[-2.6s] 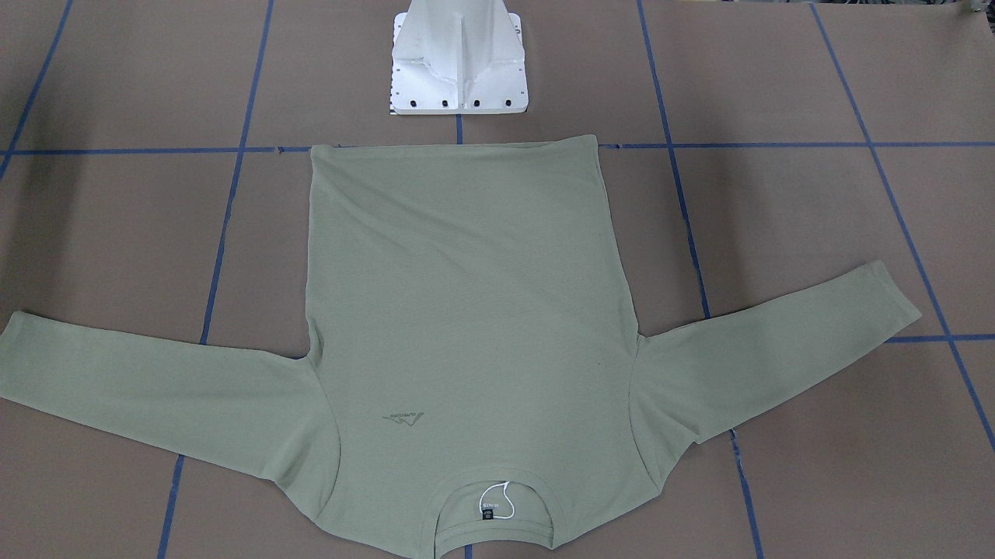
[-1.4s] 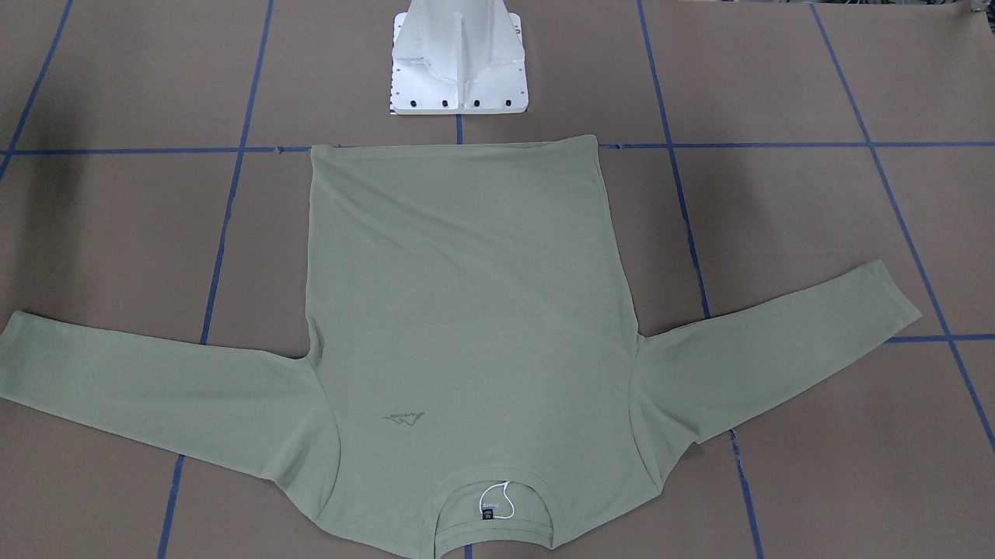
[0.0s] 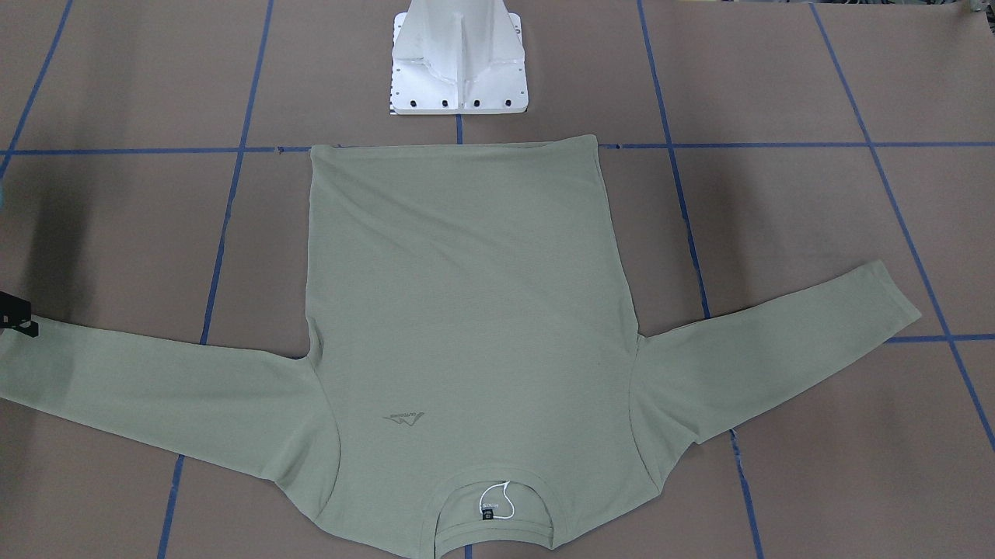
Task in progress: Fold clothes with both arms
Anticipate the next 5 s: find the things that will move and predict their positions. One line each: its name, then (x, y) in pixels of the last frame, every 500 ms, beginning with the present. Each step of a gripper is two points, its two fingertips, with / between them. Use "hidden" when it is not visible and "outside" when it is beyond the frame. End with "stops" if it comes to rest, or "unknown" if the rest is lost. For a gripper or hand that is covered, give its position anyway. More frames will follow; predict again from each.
green long-sleeve shirt: (468, 360) (468, 360) (468, 360) (468, 360) (468, 360) (468, 360) (468, 360) (470, 360) (476, 360) (481, 360) (495, 358)
robot's right gripper: (35, 332)/outside (29, 336)/outside (23, 339)/outside (19, 341)/outside (22, 348)/outside (23, 349)/outside (19, 352)/outside (7, 356)/outside (18, 356)/(14, 357) (60, 371)/(57, 372) (200, 388)/(197, 389)

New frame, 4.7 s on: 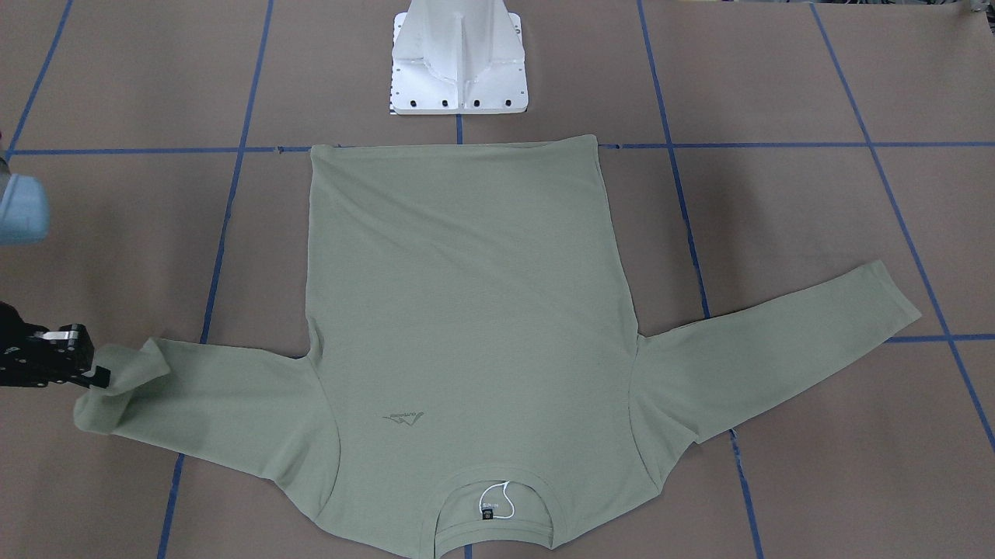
green long-sleeve shirt: (483, 360) (503, 357) (515, 354) stops
robot's left gripper: outside outside outside outside outside outside outside outside/(976, 266) (961, 269)/(917, 273) (930, 274)/(885, 281) (921, 280)/(876, 288)
robot's right gripper: (107, 381)/(104, 383) (275, 385)/(271, 387) (472, 350)/(468, 351) (576, 311)/(572, 313) (595, 326)/(591, 328) (661, 318)/(625, 337) (656, 304)/(597, 331) (551, 296)/(487, 313) (415, 311)/(345, 324) (298, 300)/(225, 314) (280, 295)/(207, 310)

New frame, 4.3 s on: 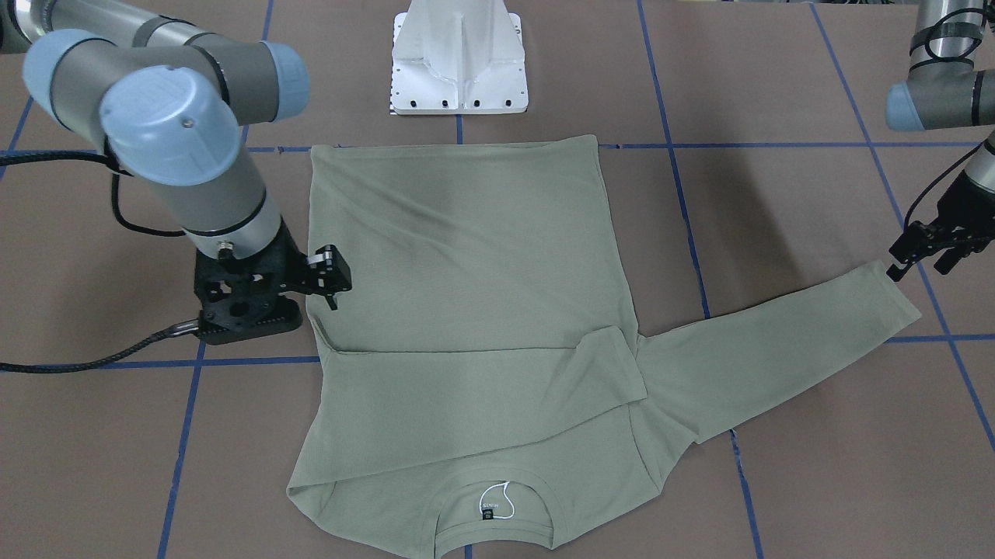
robot's left gripper: (938, 273)/(893, 278) (925, 277)/(880, 285) (919, 283)/(874, 291) (919, 284)/(875, 292) (919, 285)/(875, 294) (916, 287)/(877, 295) (910, 289)/(881, 295) (894, 294)/(891, 295) (885, 292)/(884, 292) (850, 304)/(848, 304) (777, 336)/(775, 337)
robot's right gripper: (336, 305)/(263, 319) (281, 297)/(208, 311) (284, 292)/(212, 307) (287, 290)/(215, 305) (288, 289)/(216, 305) (287, 288)/(215, 304) (287, 285)/(215, 301) (286, 283)/(213, 300) (277, 282)/(204, 298) (243, 273)/(169, 287) (199, 275)/(125, 286)

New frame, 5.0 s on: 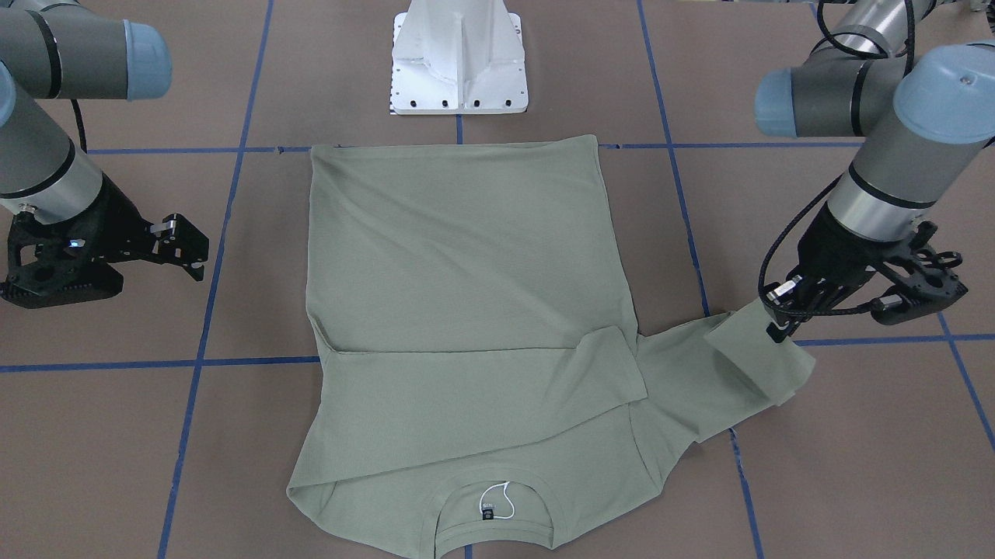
green long-sleeve shirt: (499, 353) (487, 350) (476, 348) stops
robot's left gripper: (777, 336)/(775, 337) (673, 352)/(671, 352) (479, 303)/(476, 304) (418, 314)/(416, 314) (363, 310)/(361, 311) (342, 319)/(291, 321) (394, 319)/(333, 321) (507, 278)/(449, 274) (636, 235)/(579, 226) (696, 198)/(640, 190) (695, 187)/(640, 177)
robot's right gripper: (199, 275)/(125, 286) (152, 279)/(77, 286) (89, 273)/(14, 281) (86, 273)/(11, 280) (88, 276)/(13, 283) (91, 277)/(16, 284) (104, 269)/(30, 278) (196, 238)/(128, 245) (279, 193)/(221, 196) (331, 146)/(280, 146) (346, 145)/(297, 144)

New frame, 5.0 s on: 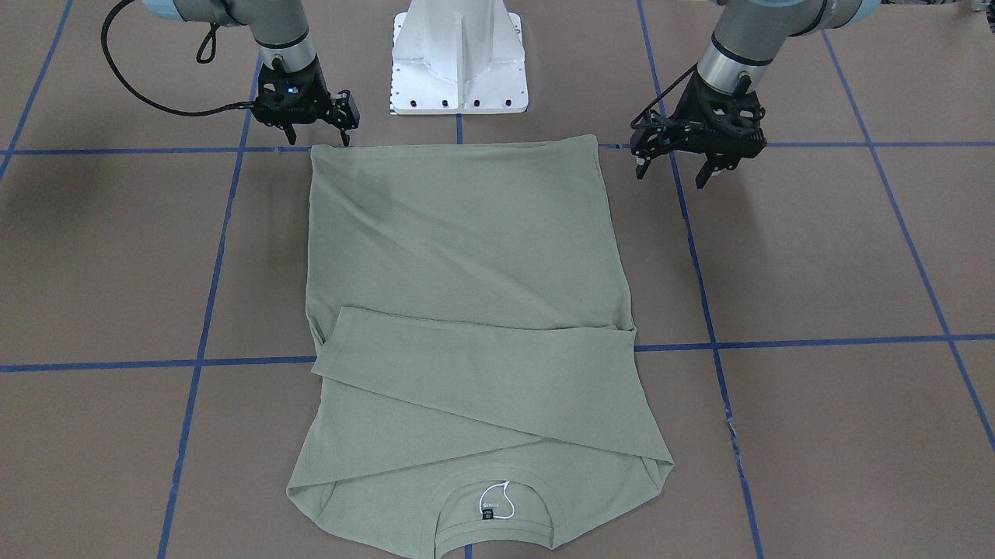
robot's left gripper: (695, 187)/(640, 177) (691, 183)/(636, 173) (688, 180)/(634, 170) (688, 180)/(633, 169) (687, 179)/(633, 168) (685, 177)/(630, 165) (684, 176)/(630, 164) (682, 173)/(628, 162) (683, 171)/(628, 160) (683, 172)/(628, 161) (668, 167)/(616, 160)
robot's right gripper: (346, 145)/(297, 144) (349, 151)/(300, 150) (343, 159)/(295, 156) (343, 160)/(297, 157) (343, 166)/(311, 163) (341, 168)/(314, 166) (339, 168)/(307, 165) (334, 168)/(305, 165) (320, 167)/(319, 167) (322, 158)/(322, 158) (320, 153)/(320, 153)

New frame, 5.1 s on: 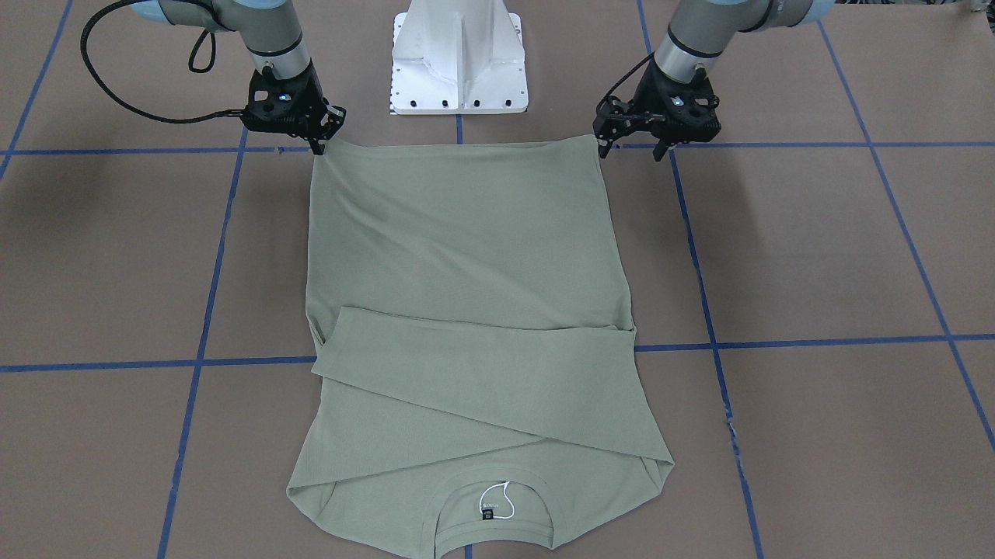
green long-sleeve shirt: (476, 348) (476, 348) (476, 348) (476, 348) (476, 348) (476, 348) (476, 348) (475, 345) (475, 338) (474, 328) (472, 302)
robot's left gripper: (652, 159)/(603, 155) (614, 131)/(570, 135) (608, 141)/(567, 146) (606, 147)/(570, 153) (599, 151)/(576, 154) (597, 150)/(578, 153) (597, 151)/(580, 153) (587, 150)/(586, 150) (587, 137)/(586, 137) (588, 96)/(587, 96) (574, 37)/(573, 37)
robot's right gripper: (321, 154)/(321, 154) (321, 154)/(321, 154) (323, 152)/(323, 152) (323, 152)/(323, 152) (323, 152)/(323, 152) (322, 152)/(322, 152) (322, 151)/(322, 151) (323, 151)/(323, 151) (322, 142)/(322, 142) (313, 116)/(313, 116) (310, 69)/(310, 69)

